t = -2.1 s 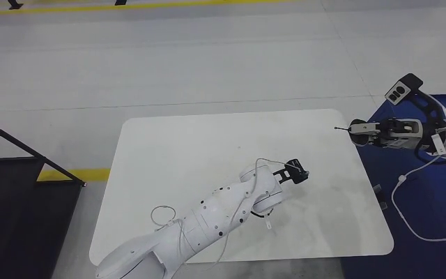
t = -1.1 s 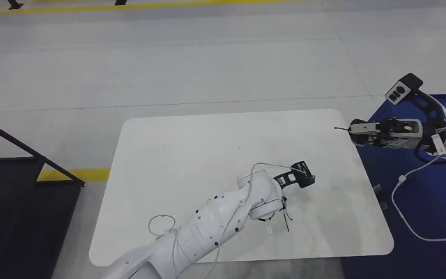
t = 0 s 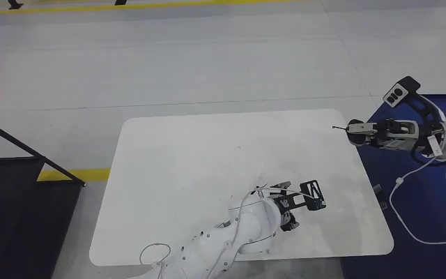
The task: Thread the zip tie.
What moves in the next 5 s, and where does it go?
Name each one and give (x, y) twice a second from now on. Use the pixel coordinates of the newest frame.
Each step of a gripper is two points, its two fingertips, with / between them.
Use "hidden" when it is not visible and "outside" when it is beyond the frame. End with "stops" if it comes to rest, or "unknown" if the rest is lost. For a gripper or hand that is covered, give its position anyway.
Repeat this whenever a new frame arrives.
black zip tie: (350, 130) (350, 130) (357, 125) (361, 123) stops
robot's left gripper: (282, 181)/(298, 228) (300, 193)/(285, 236) (308, 204)/(277, 234) (312, 205)/(278, 233) (323, 205)/(288, 230) (327, 204)/(290, 230) (321, 197)/(282, 218) (320, 203)/(278, 214) (309, 216)/(282, 220) (313, 217)/(288, 219) (323, 215)/(280, 220)
robot's right gripper: (345, 129)/(345, 129) (345, 129)/(345, 129) (357, 122)/(356, 122) stops

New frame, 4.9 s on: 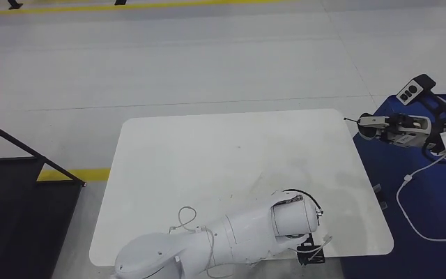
robot's left gripper: (319, 216)/(284, 219) (359, 200)/(312, 215) (328, 181)/(300, 214) (313, 158)/(313, 214) (314, 171)/(339, 223) (316, 187)/(345, 237) (302, 183)/(349, 220) (292, 197)/(330, 232) (283, 207)/(314, 227) (282, 212)/(302, 225) (279, 214)/(296, 225)

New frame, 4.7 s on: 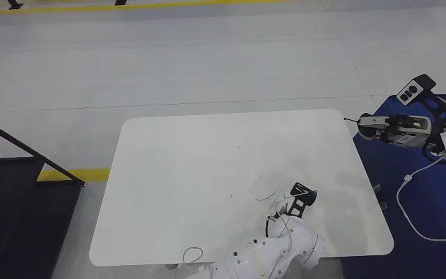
black zip tie: (286, 213) (286, 213) (286, 213) (299, 213) (315, 213) (324, 219) (324, 232) (330, 238) (341, 239) (340, 216) (336, 200)
black zip tie: (361, 123) (361, 123) (361, 123) (364, 122) (369, 122) (371, 124) (369, 132) (363, 147) (356, 168) (351, 189) (352, 196)
robot's left gripper: (280, 213)/(299, 225) (280, 215)/(294, 224) (282, 218)/(288, 223) (290, 219)/(291, 219) (312, 208)/(313, 208) (327, 233)/(327, 233) (324, 242)/(324, 242) (325, 239)/(325, 239) (348, 245)/(349, 245) (347, 211)/(347, 211) (338, 203)/(338, 202)
robot's right gripper: (357, 122)/(356, 122) (357, 122)/(356, 122) (357, 122)/(356, 122) (357, 122)/(356, 122) (357, 122)/(356, 122) (370, 124)/(370, 124) (364, 134)/(364, 134) (359, 141)/(359, 141) (352, 172)/(352, 172) (344, 191)/(344, 191) (343, 191)/(343, 191)

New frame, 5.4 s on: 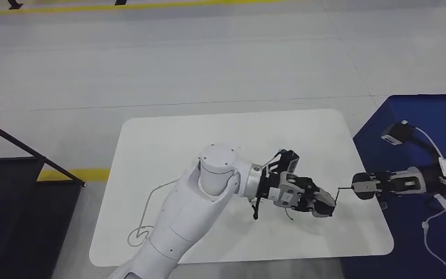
black zip tie: (336, 202) (338, 216) (336, 232) (325, 234) (329, 242) (334, 242) (331, 240) (332, 240) (333, 238) (333, 236) (333, 233)
black zip tie: (356, 188) (351, 196) (347, 209) (353, 217) (356, 222) (357, 223) (357, 223) (357, 223) (355, 224) stops
robot's left gripper: (338, 205)/(339, 204) (341, 218)/(342, 217) (338, 236)/(339, 235) (328, 234)/(328, 233) (329, 245)/(330, 245) (335, 248)/(336, 248) (333, 244)/(334, 244) (335, 244)/(335, 244) (334, 243)/(335, 242) (335, 242)/(335, 242) (332, 237)/(333, 237)
robot's right gripper: (351, 188)/(351, 188) (345, 197)/(345, 197) (342, 211)/(342, 211) (347, 222)/(347, 222) (352, 225)/(352, 225) (352, 225)/(352, 225) (352, 225)/(352, 225) (352, 225)/(352, 225) (352, 225)/(352, 225) (349, 226)/(349, 226) (348, 228)/(348, 227)

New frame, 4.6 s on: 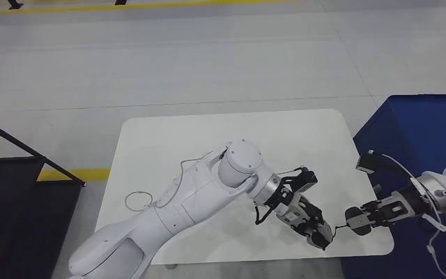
black zip tie: (333, 236) (333, 232) (332, 229) (331, 222) (340, 198) (349, 184) (362, 171) (360, 174) (360, 173) (361, 171) (366, 169)
black zip tie: (352, 225) (352, 225) (352, 225) (353, 218) (362, 200) (370, 190) (378, 180) (377, 183) (376, 182) (376, 180) (380, 176)
robot's left gripper: (335, 242)/(335, 242) (332, 239)/(333, 238) (318, 238)/(350, 223) (316, 236)/(351, 213) (304, 220)/(310, 165) (303, 219)/(299, 151) (305, 186)/(284, 123) (295, 186)/(274, 129) (282, 154)/(268, 122) (292, 168)/(266, 110) (301, 163)/(278, 112)
robot's right gripper: (347, 227)/(347, 227) (347, 228)/(347, 228) (345, 226)/(345, 226) (344, 221)/(344, 221) (361, 198)/(360, 198) (363, 190)/(363, 190) (375, 181)/(374, 181) stops

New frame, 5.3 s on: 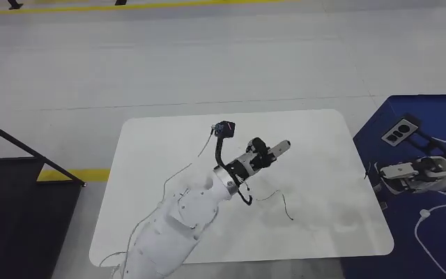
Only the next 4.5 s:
black zip tie: (369, 167) (367, 135) (348, 136) (331, 139) (321, 140) (322, 139) (326, 139) (334, 138) (326, 140) (328, 153)
black zip tie: (382, 174) (382, 155) (364, 154) (349, 155) (340, 156) (340, 156) (340, 156) (341, 156) (340, 154) (348, 146)
robot's left gripper: (263, 143)/(291, 143) (254, 126)/(297, 149) (262, 127)/(304, 167) (289, 136)/(333, 183) (306, 139)/(337, 169) (315, 143)/(334, 161) (320, 146)/(332, 157) (322, 148)/(327, 153) (325, 152)/(326, 152) (329, 158)/(329, 158)
robot's right gripper: (380, 174)/(380, 175) (377, 154)/(376, 155) (361, 153)/(360, 154) (336, 156)/(336, 157) (336, 155)/(336, 156) (336, 155)/(336, 156) (336, 155)/(336, 156) (336, 155)/(336, 156) (336, 155)/(335, 156) (345, 144)/(345, 145)

